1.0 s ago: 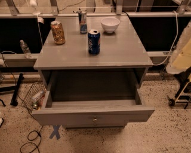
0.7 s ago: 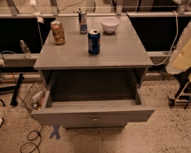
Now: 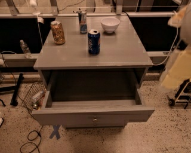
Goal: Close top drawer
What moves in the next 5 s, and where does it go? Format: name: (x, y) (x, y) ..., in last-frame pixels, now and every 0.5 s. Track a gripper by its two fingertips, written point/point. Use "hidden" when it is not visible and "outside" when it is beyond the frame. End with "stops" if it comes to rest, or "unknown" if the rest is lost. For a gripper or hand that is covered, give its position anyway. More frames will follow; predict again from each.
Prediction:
robot gripper with yellow fingers: (164, 89)/(170, 24) (154, 113)/(152, 107) (153, 116)/(151, 111) (147, 121)/(145, 117) (144, 123)/(142, 119) outside outside outside outside outside outside

